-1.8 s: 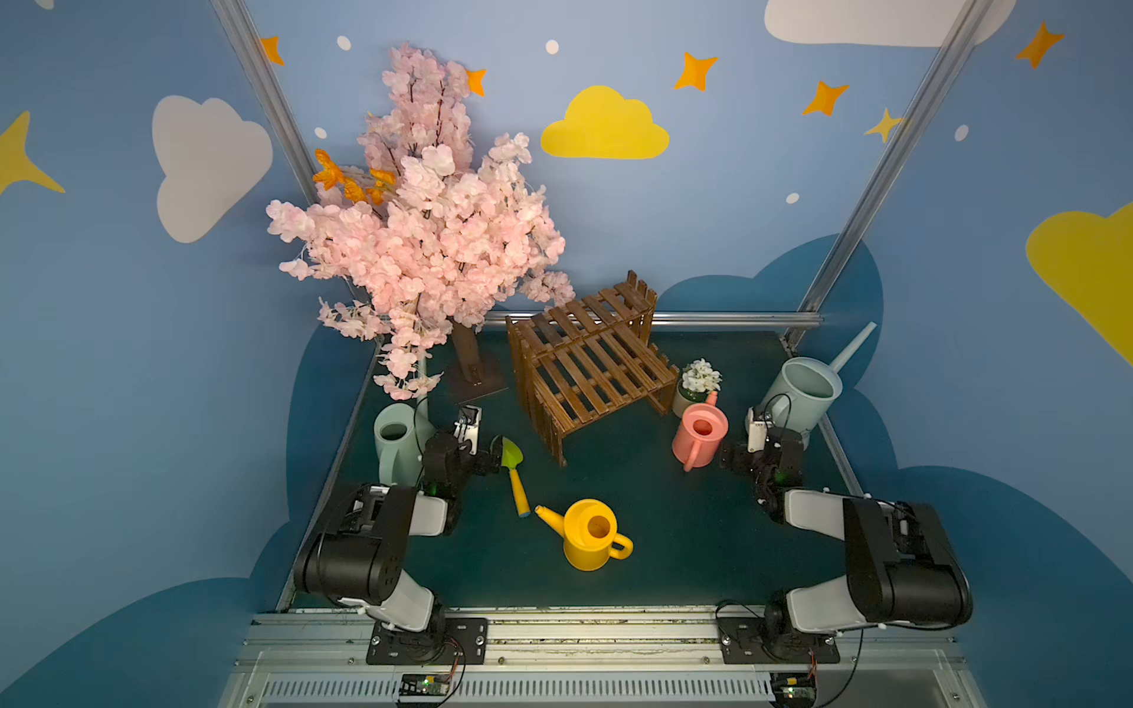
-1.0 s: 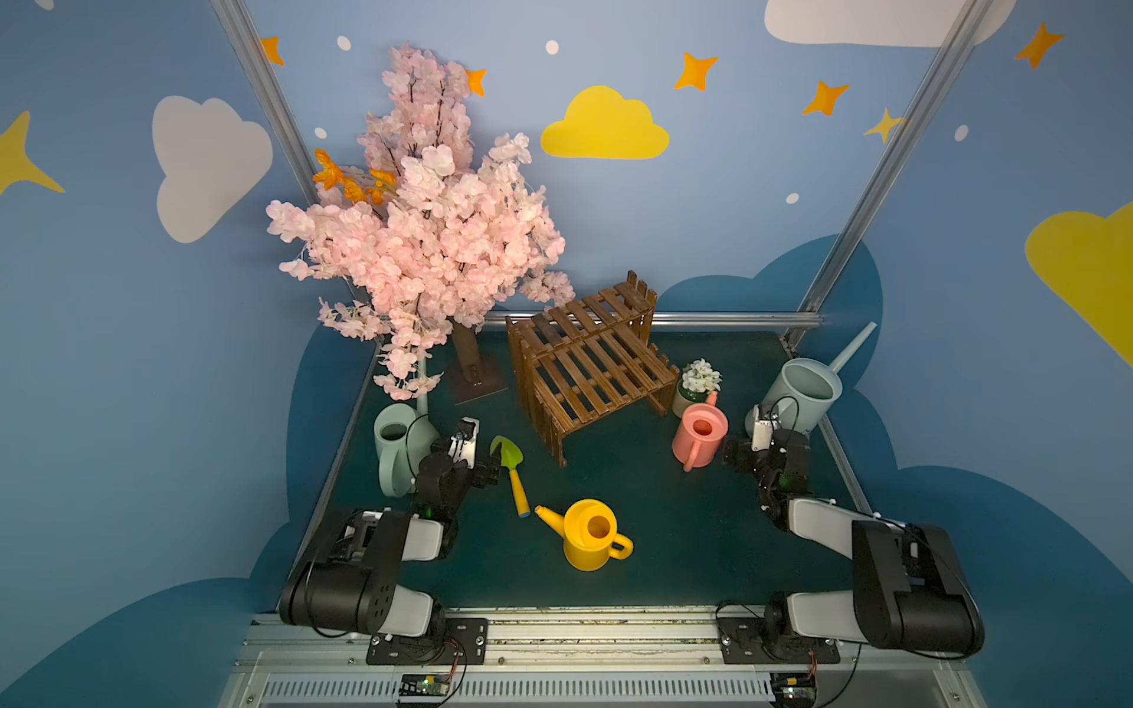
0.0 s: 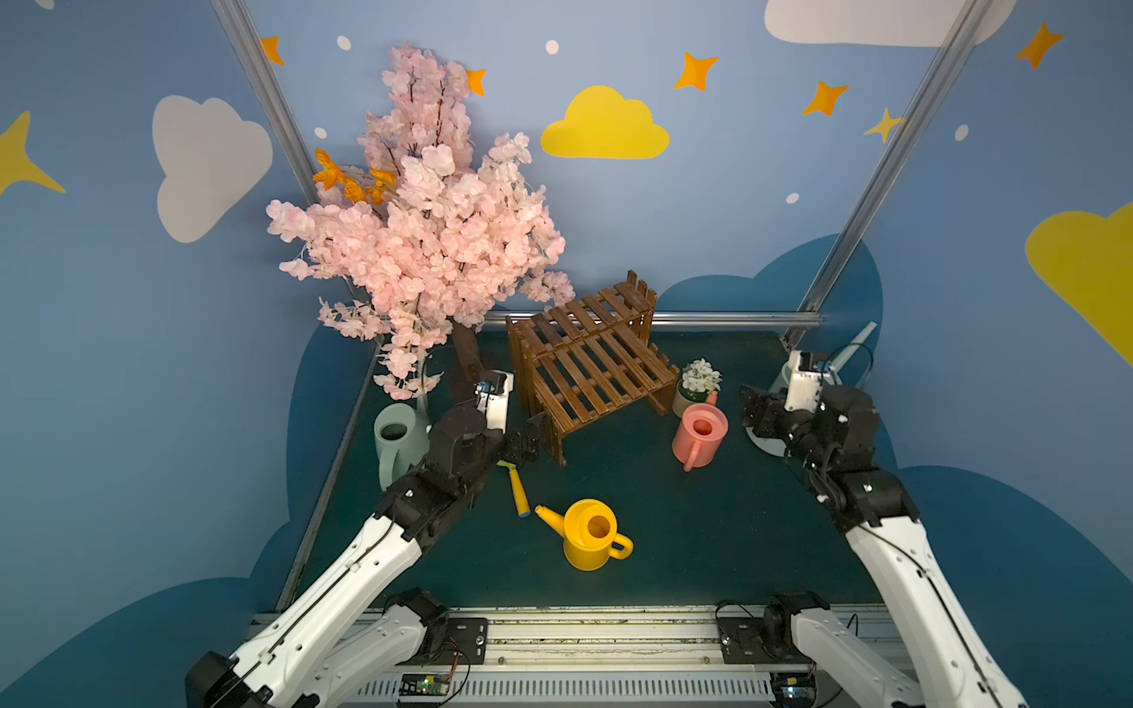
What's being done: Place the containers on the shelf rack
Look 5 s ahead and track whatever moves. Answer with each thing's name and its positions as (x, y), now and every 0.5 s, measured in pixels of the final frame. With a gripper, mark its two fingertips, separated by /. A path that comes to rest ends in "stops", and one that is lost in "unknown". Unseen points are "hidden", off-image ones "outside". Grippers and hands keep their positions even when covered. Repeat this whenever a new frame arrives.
wooden slatted shelf rack: (589, 363) (589, 363) (589, 363) (587, 363) (585, 363) (596, 365) (608, 365) stops
robot's left gripper: (501, 403)/(544, 415) (526, 435)/(560, 438) (531, 435)/(559, 435) (532, 422)/(566, 420) (541, 420)/(556, 419) (538, 416)/(546, 416) (544, 403)/(550, 403) (542, 403)/(557, 404) (541, 398)/(570, 403) (543, 409)/(556, 411) (536, 404)/(542, 406)
robot's right gripper: (741, 387)/(777, 391) (675, 376)/(704, 373) (661, 371)/(687, 366) (660, 376)/(678, 372) (661, 377)/(670, 376) (674, 398)/(677, 398) (682, 406)/(685, 406) (676, 406)/(686, 406) (677, 395)/(703, 396) (717, 445)/(751, 448) (702, 438)/(735, 441)

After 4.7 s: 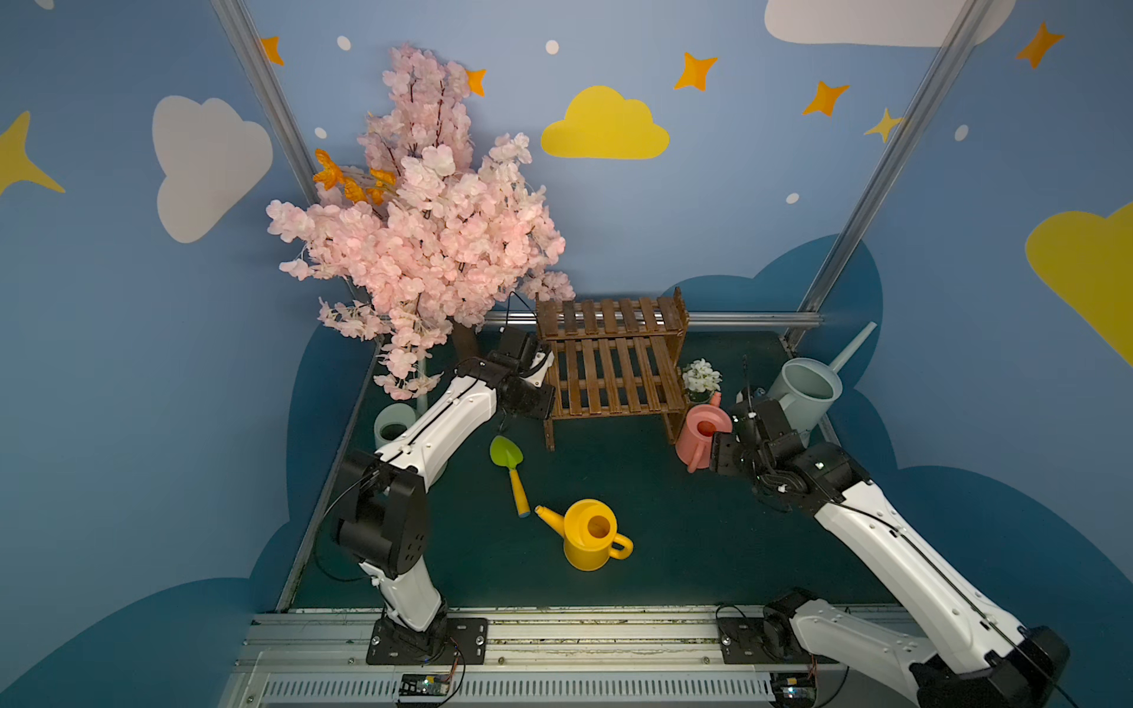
pink watering can: (703, 437) (704, 437) (706, 437) (710, 438) (714, 438) (720, 440) (711, 434) (679, 417) (664, 411) (666, 404) (666, 400)
robot's left gripper: (543, 406)/(550, 408) (533, 403)/(547, 406) (521, 403)/(550, 409) (513, 412)/(544, 417) (512, 411)/(542, 417) (514, 412)/(544, 417) (517, 410)/(547, 415) (533, 405)/(550, 406) (544, 408)/(557, 410) stops
robot's right gripper: (714, 445)/(748, 448) (701, 440)/(735, 444) (691, 460)/(727, 464) (695, 455)/(723, 459) (713, 460)/(718, 461) (729, 467)/(735, 467) (735, 459)/(741, 459) (684, 439)/(690, 438) (677, 433)/(682, 432) (675, 426)/(681, 426) (672, 423)/(677, 422)

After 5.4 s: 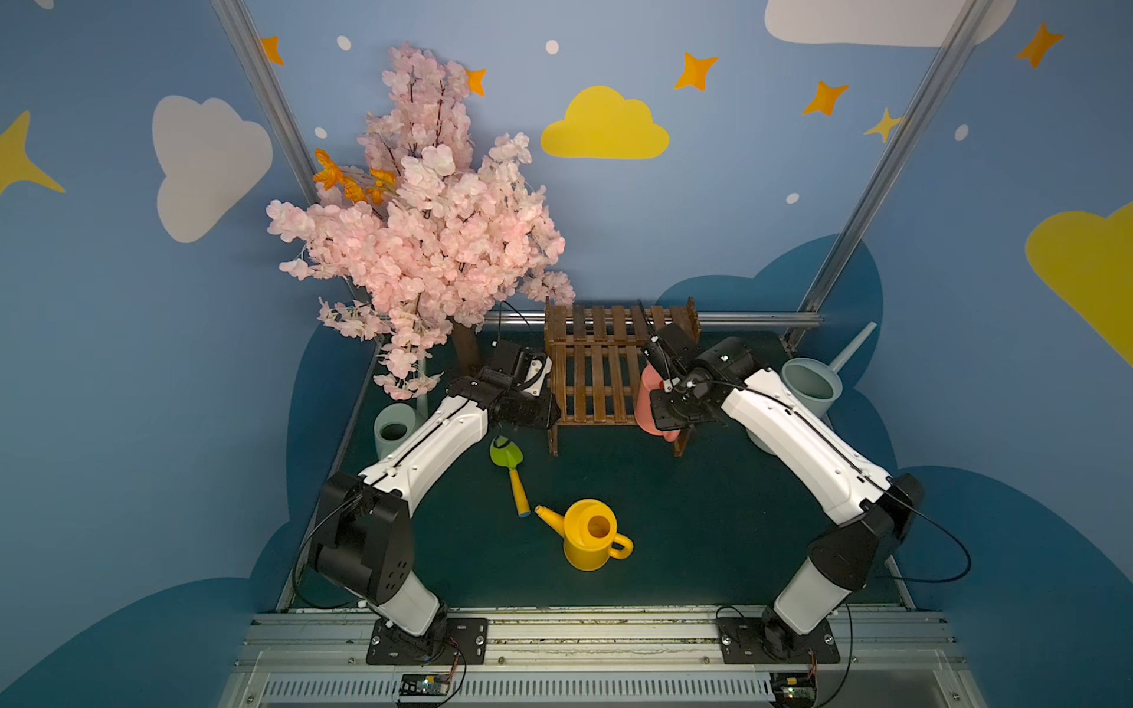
robot's left gripper: (547, 413)/(560, 415) (548, 413)/(561, 415) (548, 414)/(561, 415) (545, 412)/(563, 414) (536, 415)/(560, 419) (526, 424)/(557, 430) stops
robot's right gripper: (670, 418)/(676, 417) (667, 410)/(672, 409) (664, 403)/(669, 403) (659, 410)/(673, 409) (660, 414)/(685, 413) (655, 464)/(686, 441) (626, 553)/(636, 506) (610, 555)/(617, 530) (606, 553)/(612, 537) (600, 544)/(603, 538) (607, 540)/(610, 534)

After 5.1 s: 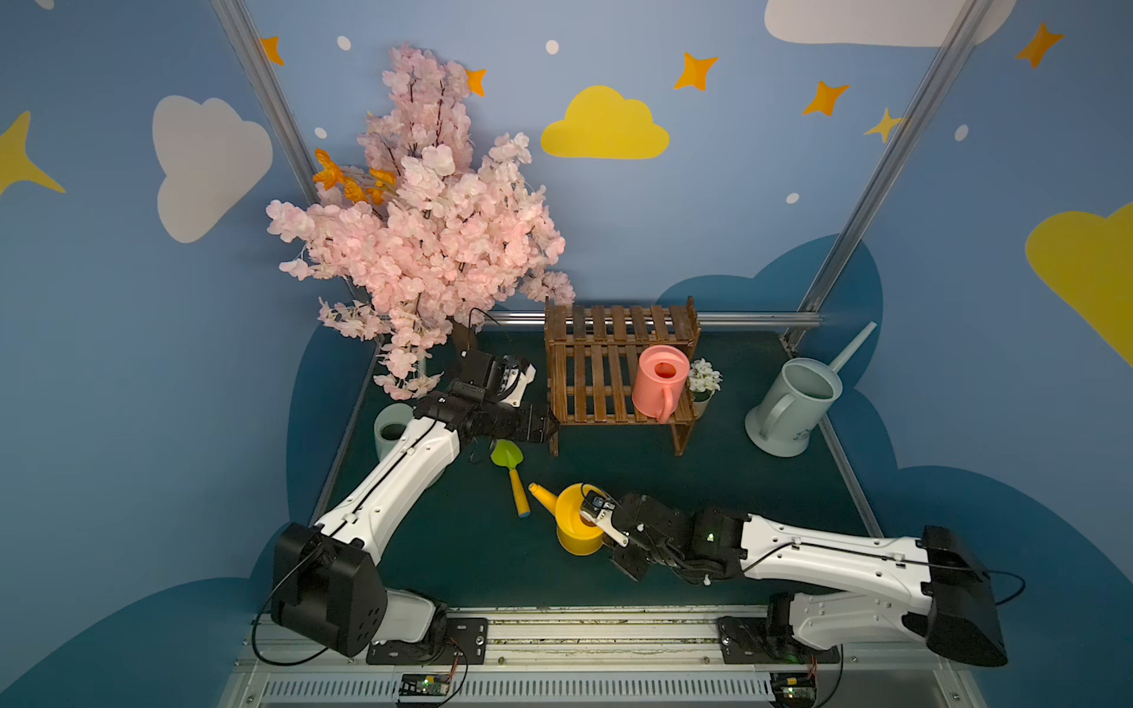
yellow watering can: (581, 519) (597, 485) (609, 439) (604, 420) (604, 406) (605, 398) (604, 395) (604, 391) stops
robot's left gripper: (524, 423)/(558, 426) (519, 420)/(552, 421) (520, 418)/(549, 419) (534, 410)/(560, 411) (541, 412)/(563, 413) stops
robot's right gripper: (607, 539)/(610, 533) (621, 514)/(626, 509) (623, 472)/(630, 468) (612, 452)/(619, 450) (614, 436)/(621, 434) (612, 436)/(619, 435) (608, 431)/(615, 430) (606, 424)/(613, 423) (604, 415)/(610, 415) stops

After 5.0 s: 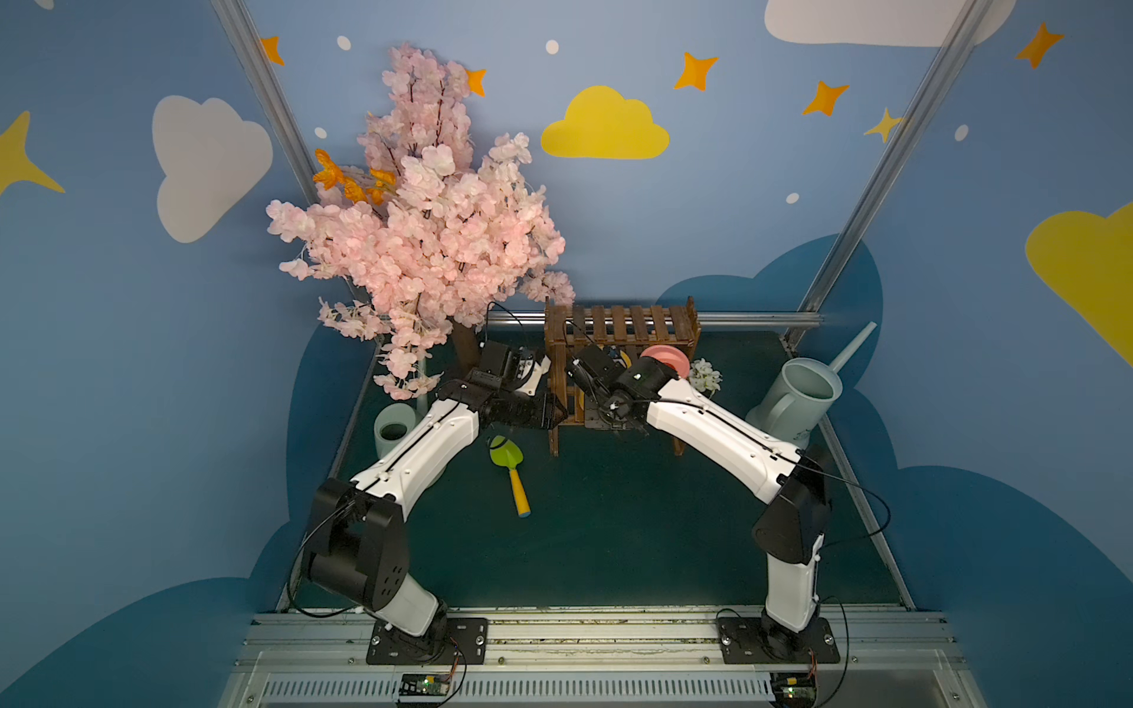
robot's left gripper: (547, 413)/(566, 415) (547, 413)/(566, 414) (536, 411)/(563, 414) (486, 423)/(526, 428) (397, 463)/(449, 455) (376, 478)/(426, 463) (377, 470)/(425, 459) (398, 448)/(435, 440) (411, 476)/(446, 465) (413, 467)/(441, 457) (421, 464)/(431, 460)
robot's right gripper: (602, 415)/(615, 415) (600, 416)/(617, 416) (605, 409)/(627, 409) (620, 407)/(659, 404) (647, 403)/(693, 399) (658, 405)/(703, 401) (662, 409)/(706, 407) (664, 414)/(707, 413) (664, 416)/(707, 415) (669, 414)/(712, 413) (675, 413)/(719, 413)

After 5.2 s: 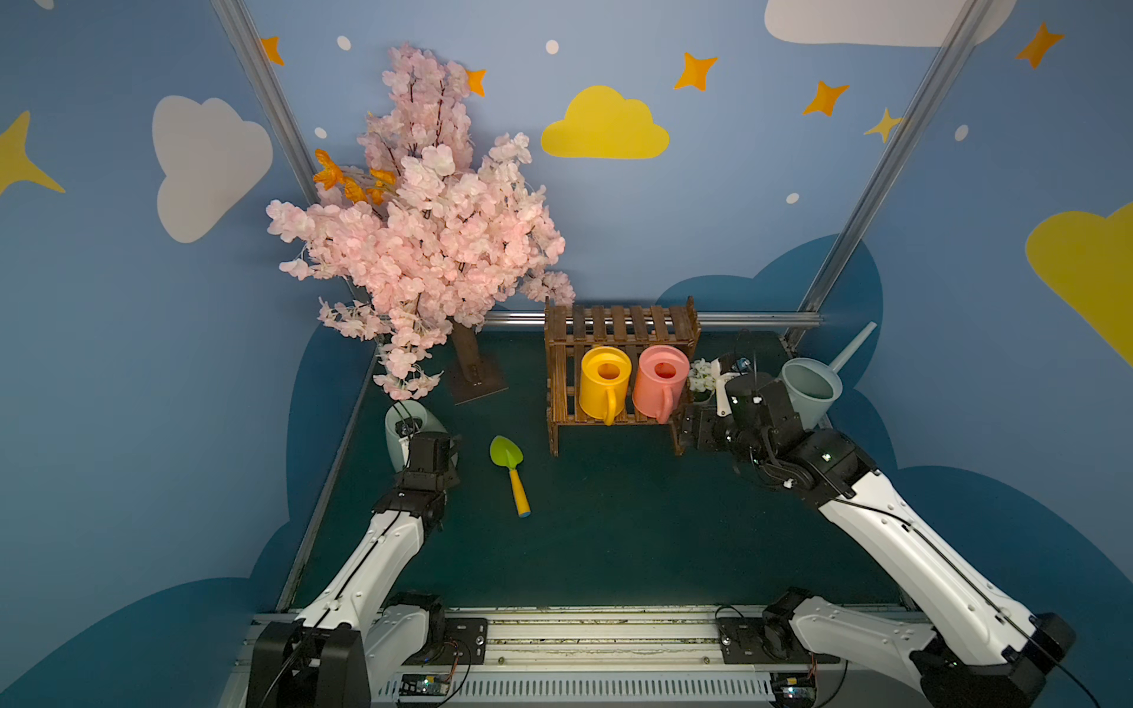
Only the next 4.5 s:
pale green long-spout watering can: (420, 441) (425, 457) (444, 462) (464, 467) (485, 454) (515, 438) (569, 403) (628, 362) (656, 328) (650, 303)
robot's left gripper: (420, 466)/(431, 462) (424, 483)/(435, 478) (441, 485)/(452, 481) (445, 488)/(457, 485) (460, 474)/(471, 473) (478, 458)/(490, 460) (550, 425)/(561, 432) (602, 383)/(613, 391) (622, 348)/(633, 356) (618, 324)/(629, 331)
robot's right gripper: (676, 413)/(720, 413) (687, 410)/(731, 410) (700, 406)/(745, 409) (706, 405)/(752, 409) (717, 402)/(763, 407) stops

